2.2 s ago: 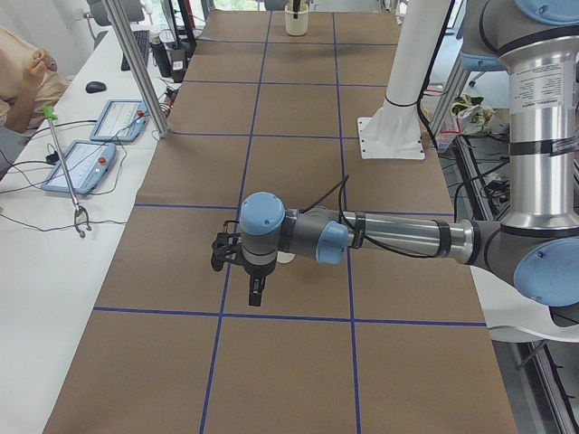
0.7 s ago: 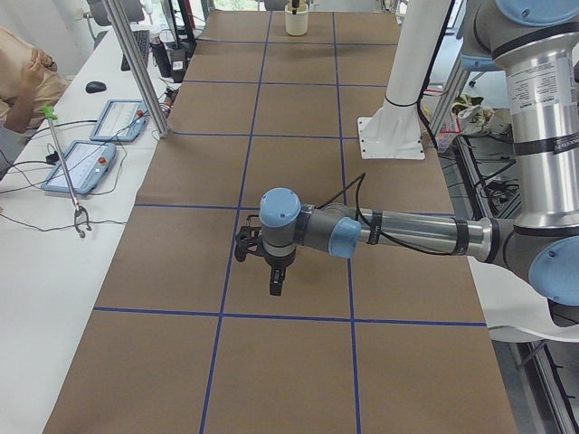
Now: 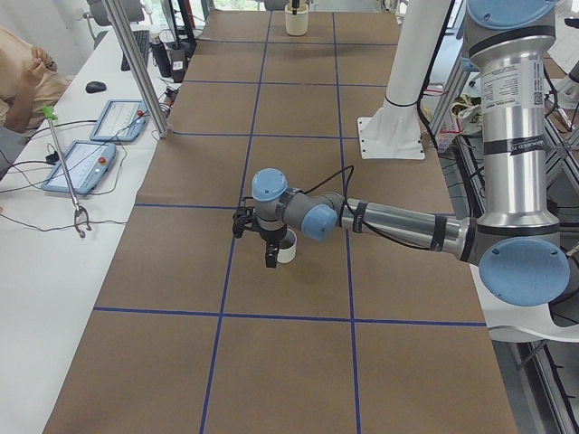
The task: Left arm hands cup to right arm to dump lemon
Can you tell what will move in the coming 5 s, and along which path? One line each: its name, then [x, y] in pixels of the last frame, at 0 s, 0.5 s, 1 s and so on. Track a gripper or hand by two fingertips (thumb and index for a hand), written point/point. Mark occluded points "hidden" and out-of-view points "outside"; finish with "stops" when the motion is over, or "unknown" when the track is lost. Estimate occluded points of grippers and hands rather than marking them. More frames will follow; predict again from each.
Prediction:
white mug: [285, 247] [285, 247] [285, 247] [285, 247] [285, 247] [286, 230] [287, 210] [286, 181] [282, 137] [280, 110] [278, 102]
robot's left gripper: [273, 265]/[277, 240] [273, 263]/[277, 238] [276, 261]/[279, 237] [275, 262]/[280, 238] [280, 263]/[284, 240] [284, 259]/[286, 246] [287, 236]/[288, 235] [283, 182]/[283, 181] [287, 136]/[287, 135] [285, 110]/[285, 109] [284, 100]/[284, 99]
robot's right gripper: [294, 16]/[296, 10] [294, 16]/[296, 10] [294, 16]/[297, 10] [294, 16]/[297, 10] [294, 16]/[297, 10] [294, 16]/[297, 10] [294, 16]/[297, 10] [293, 16]/[295, 11] [289, 18]/[287, 14] [282, 30]/[278, 27] [278, 56]/[272, 52]

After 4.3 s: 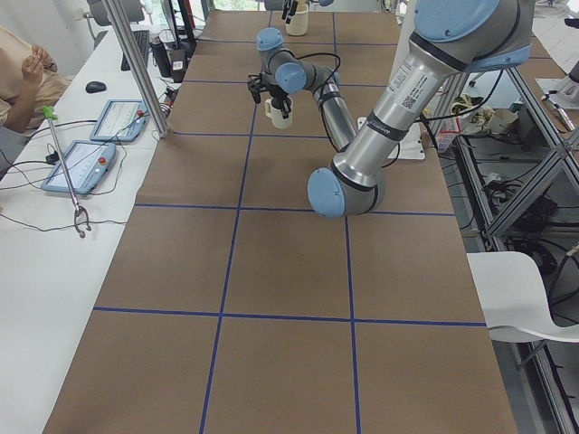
white mug: [280, 113] [278, 106] [277, 99] [272, 92] [263, 87] [264, 85] [265, 83] [268, 82] [271, 81] [275, 80] [278, 79]
robot's left gripper: [286, 118]/[286, 117] [285, 102]/[284, 102] [283, 99]/[283, 98] [281, 95]/[281, 94] [270, 89]/[269, 88] [270, 86]/[269, 86] [274, 84]/[273, 83] [275, 83]/[275, 83] [278, 82]/[277, 82] [284, 82]/[283, 81] [288, 80]/[288, 79]
robot's right gripper: [286, 24]/[282, 20] [278, 42]/[274, 38] [280, 68]/[274, 64] [285, 78]/[279, 77] [296, 86]/[288, 81] [294, 88]/[287, 80] [289, 92]/[283, 82] [283, 87]/[279, 77] stops

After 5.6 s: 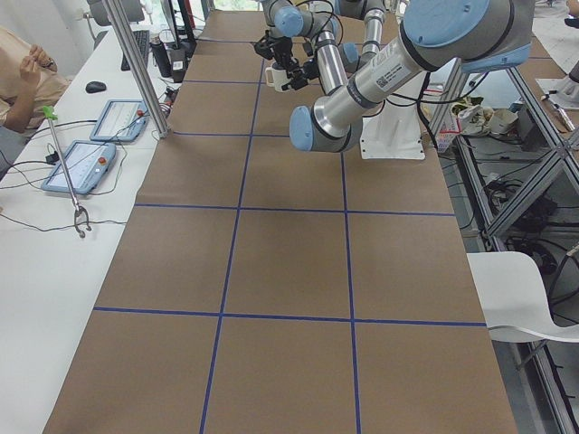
robot's left gripper: [290, 78]/[289, 78] [294, 78]/[287, 74] [294, 66]/[279, 56] [289, 78]/[275, 65] [287, 86]/[274, 71] [287, 89]/[274, 75] [289, 91]/[276, 76] stops
robot's right gripper: [281, 87]/[277, 77] [280, 88]/[277, 79] [279, 87]/[276, 78] [276, 78]/[274, 69] [278, 54]/[277, 48] [284, 36]/[284, 36] [292, 25]/[292, 28] [296, 17]/[297, 23] [299, 10]/[300, 19] [301, 6]/[302, 17] [300, 1]/[302, 14]

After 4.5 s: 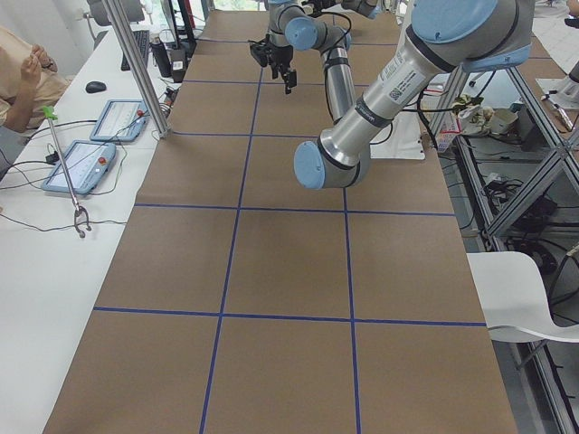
robot's right gripper: [301, 6]/[302, 17] [299, 1]/[302, 14] outside/[300, 12] outside/[298, 12] outside/[299, 10] outside/[299, 8] outside/[299, 5] outside/[300, 2] outside/[299, 0] outside/[289, 5] outside/[276, 7]

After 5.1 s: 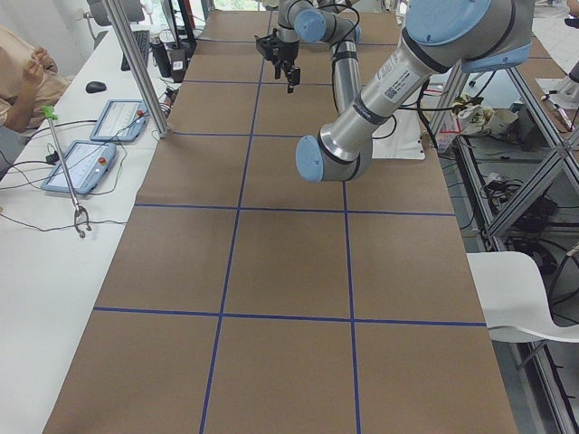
white mug: hidden hidden [242, 24] [249, 41] [255, 56] [264, 64] [270, 68] [274, 69] stops
robot's left gripper: [290, 94]/[278, 80] [292, 93]/[281, 80] [293, 93]/[282, 79] [293, 91]/[282, 77] [293, 83]/[282, 69] [288, 66]/[276, 53] [284, 62]/[271, 50] [287, 61]/[276, 49] [291, 64]/[279, 53] [288, 67]/[277, 56] [287, 69]/[277, 60]
robot's right gripper: outside/[272, 7] [245, 7]/[251, 19] [237, 31]/[242, 36] [242, 52]/[246, 52] [251, 67]/[255, 62] [260, 77]/[263, 67] [268, 81]/[270, 70] [270, 81]/[272, 71] stops

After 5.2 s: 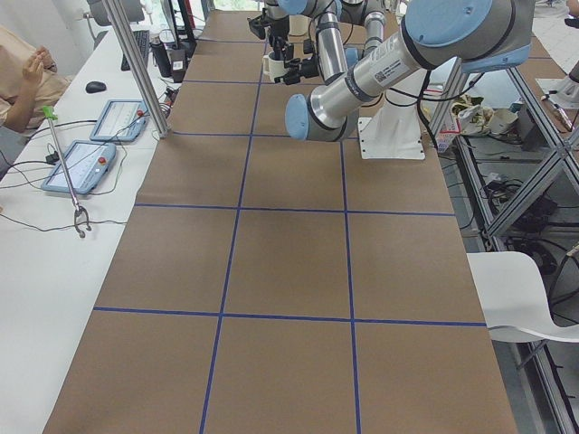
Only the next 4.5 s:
white mug: [276, 67] [276, 67] [276, 66] [276, 66] [277, 65] [278, 64] [276, 63] [275, 84] [273, 105] [266, 147]
person's hand: [33, 60]/[42, 54] [34, 61]/[42, 57] [35, 61]/[43, 60] [35, 62]/[43, 62] stops
robot's left gripper: [287, 69]/[278, 60] [286, 68]/[281, 62] [286, 68]/[281, 63] [287, 67]/[282, 63] [286, 66]/[284, 65] [285, 64]/[285, 63] [284, 56]/[283, 55] [282, 66]/[282, 66] [279, 105]/[279, 105] [270, 148]/[270, 148]
robot's right gripper: [273, 78]/[275, 68] [273, 78]/[275, 68] [273, 78]/[275, 68] [273, 78]/[275, 68] [273, 78]/[275, 68] [275, 80]/[277, 69] [279, 86]/[280, 75] [277, 92]/[277, 80] [275, 92]/[273, 80] [273, 71]/[268, 60]

